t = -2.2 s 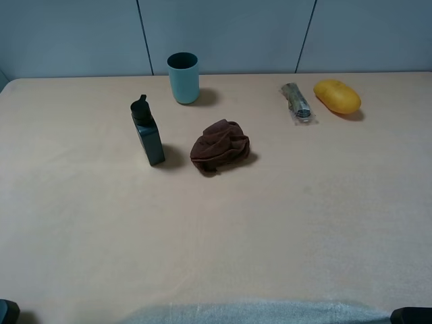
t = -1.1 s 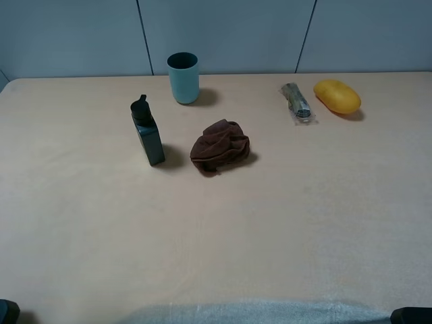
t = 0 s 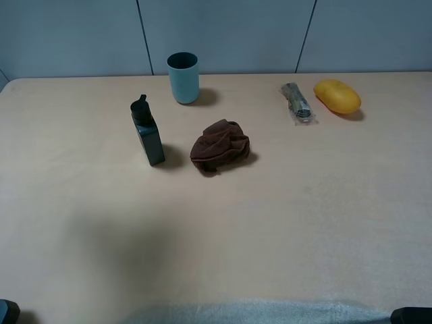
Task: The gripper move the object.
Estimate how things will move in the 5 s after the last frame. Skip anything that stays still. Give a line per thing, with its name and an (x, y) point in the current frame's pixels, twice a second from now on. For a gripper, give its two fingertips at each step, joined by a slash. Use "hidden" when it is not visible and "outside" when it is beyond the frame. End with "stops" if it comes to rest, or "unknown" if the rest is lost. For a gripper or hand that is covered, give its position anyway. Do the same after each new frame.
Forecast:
black robot gripper: outside outside outside (115, 19)/(158, 31) (162, 41)/(199, 55) (178, 59)/(212, 74) (181, 71)/(212, 86) (183, 80)/(211, 93) (186, 81)/(207, 92) (190, 83)/(202, 90) (193, 83)/(197, 86)

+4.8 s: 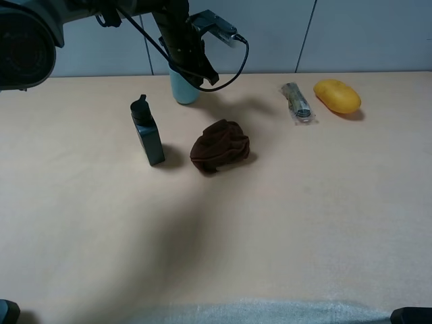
light blue cup: (184, 78) (184, 75) (185, 67) (186, 60) (192, 50) (207, 41) (222, 32) (246, 41) (259, 77) (260, 129) (254, 153)
black robot gripper: (192, 84)/(197, 87) (193, 81)/(198, 84) (194, 73)/(198, 76) (195, 64)/(199, 67) (202, 54)/(207, 58) (219, 45)/(224, 49) (236, 36)/(242, 40) (260, 47)/(266, 51) (272, 86)/(279, 90) (272, 138)/(279, 143) (266, 161)/(272, 165)

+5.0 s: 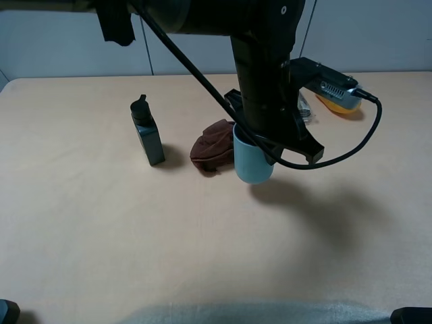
light blue cup: (254, 152) (252, 162) (249, 167) (248, 167) (247, 167) (252, 167) stops
black robot gripper: (266, 161)/(272, 165) (262, 170)/(268, 174) (255, 173)/(269, 182) (245, 170)/(277, 191) (239, 163)/(285, 192) (242, 150)/(290, 181) (246, 133)/(295, 169) (250, 101)/(306, 138) (224, 53)/(289, 93) (107, 20)/(198, 94) (15, 49)/(59, 123)

